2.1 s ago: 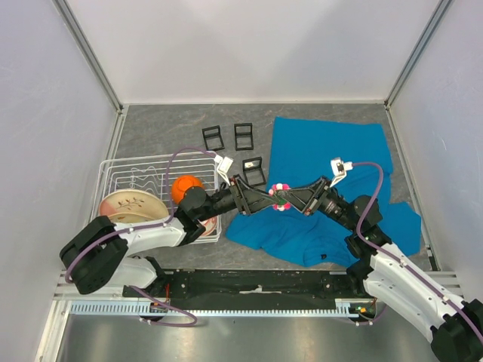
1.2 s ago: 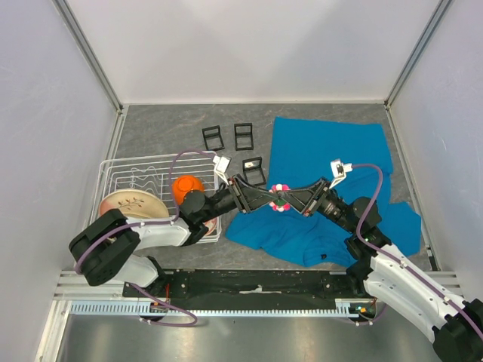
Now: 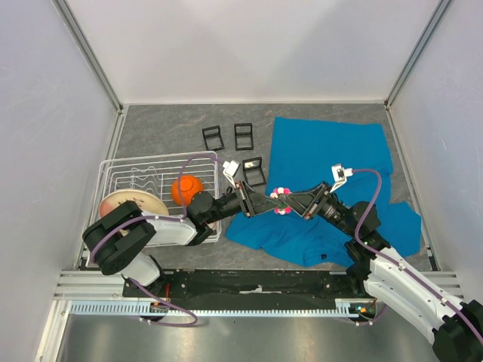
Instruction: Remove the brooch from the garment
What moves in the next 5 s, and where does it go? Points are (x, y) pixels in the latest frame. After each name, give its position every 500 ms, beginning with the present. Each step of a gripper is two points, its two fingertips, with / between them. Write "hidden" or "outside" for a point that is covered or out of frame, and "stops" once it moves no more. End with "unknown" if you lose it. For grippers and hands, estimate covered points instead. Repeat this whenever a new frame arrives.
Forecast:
robot's left gripper: (281, 202)/(282, 203) (283, 204)/(283, 204) (283, 206)/(283, 206) (283, 205)/(283, 206) (284, 207)/(284, 209) (269, 214)/(271, 218) (269, 213)/(272, 217) (272, 210)/(273, 212) (249, 210)/(256, 211) (185, 185)/(199, 181) (173, 183)/(188, 180)
robot's right gripper: (280, 196)/(280, 195) (279, 197)/(280, 196) (279, 199)/(280, 198) (279, 198)/(279, 197) (278, 200)/(278, 200) (278, 201)/(279, 201) (276, 200)/(276, 199) (274, 201)/(274, 200) (273, 181)/(274, 180) (251, 181)/(253, 180) (252, 175)/(253, 174)

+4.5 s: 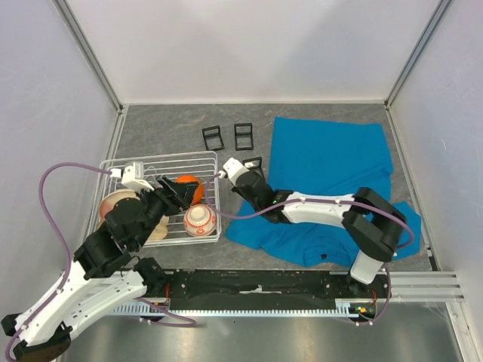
robot's left gripper: (182, 185)/(196, 181) (172, 183)/(188, 180) (172, 183)/(188, 180) (172, 182)/(188, 180) (173, 183)/(188, 180) (173, 183)/(189, 180) (177, 183)/(194, 182) (194, 183)/(213, 184) (264, 210)/(275, 214) (276, 245)/(287, 252) (283, 262)/(294, 271)
robot's right gripper: (250, 181)/(251, 180) (252, 175)/(253, 174) (255, 168)/(256, 167) (254, 169)/(255, 167) (255, 169)/(256, 167) (252, 174)/(257, 168) (249, 174)/(260, 163) (244, 176)/(263, 163) (310, 199)/(331, 204) (362, 201)/(374, 214) (393, 234)/(397, 246)

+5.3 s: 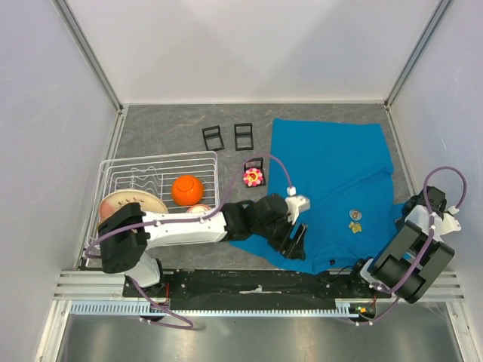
gold leaf brooch: (355, 227) (355, 227) (355, 227) (355, 227) (355, 227) (351, 224) (346, 222) stops
robot's left gripper: (292, 246)/(304, 256) (335, 208)/(343, 210) (337, 213)/(342, 213) (329, 212)/(334, 212) (329, 212)/(334, 213) (329, 213)/(334, 213) (331, 213)/(336, 213) (333, 211)/(338, 211) (338, 213)/(343, 213) stops
robot's right gripper: (402, 234)/(406, 247) (364, 208)/(374, 218) (342, 204)/(358, 215) (350, 210)/(363, 217) (355, 212)/(360, 215) (355, 209)/(355, 209) (348, 202)/(348, 202) (354, 205)/(354, 205) (353, 212)/(355, 214) (354, 215)/(354, 215) (358, 216)/(358, 217)

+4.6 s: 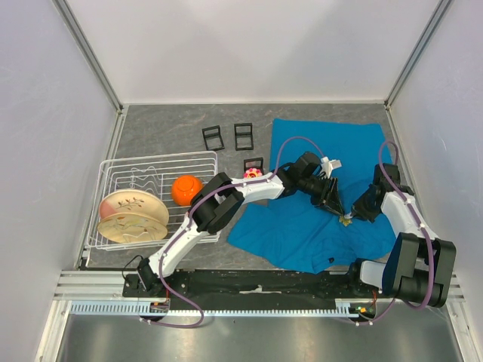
robot's right gripper: (354, 216)/(354, 216) (359, 215)/(360, 216) (361, 212)/(364, 214) (359, 204)/(370, 213) (354, 212)/(362, 220) (355, 211)/(361, 217) (356, 211)/(360, 216) (356, 212)/(360, 216) (354, 210)/(359, 215) (353, 208)/(358, 213) (352, 210)/(355, 213)

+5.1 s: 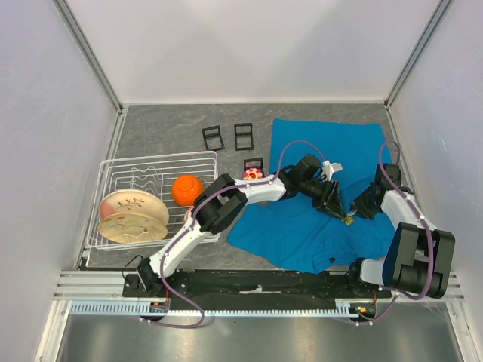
robot's left gripper: (340, 218)/(344, 218) (339, 219)/(343, 219) (339, 219)/(343, 218) (339, 219)/(344, 218) (342, 216)/(347, 215) (356, 205)/(359, 204) (352, 205)/(354, 204) (349, 206)/(351, 205) (346, 205)/(350, 204) (354, 217)/(357, 217) (350, 221)/(352, 220)
robot's right gripper: (353, 210)/(355, 213) (356, 210)/(356, 210) (355, 207)/(364, 214) (344, 203)/(356, 211) (343, 189)/(359, 200) (365, 204)/(369, 208) (359, 209)/(361, 212) (355, 206)/(359, 211) (353, 202)/(358, 207) (358, 215)/(365, 225) (357, 220)/(360, 224)

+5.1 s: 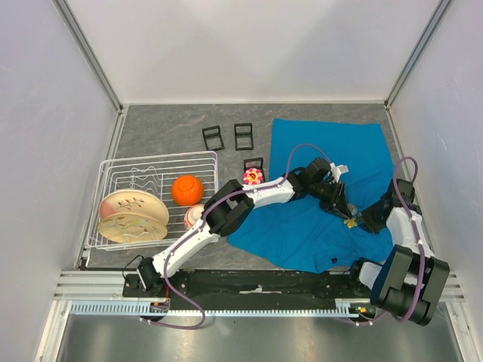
robot's left gripper: (348, 219)/(350, 218) (346, 219)/(348, 219) (346, 219)/(347, 219) (345, 219)/(347, 219) (345, 219)/(347, 219) (345, 219)/(347, 219) (344, 219)/(347, 219) (347, 208)/(350, 209) (346, 217)/(349, 222) (346, 213)/(347, 216) (340, 220)/(342, 224)
robot's right gripper: (357, 221)/(360, 225) (354, 218)/(361, 228) (349, 226)/(354, 234) (350, 221)/(354, 228) (355, 218)/(360, 227) (351, 218)/(356, 225) (351, 215)/(355, 222) (349, 211)/(353, 218) (348, 210)/(352, 217) (347, 208)/(351, 215) (349, 207)/(352, 213)

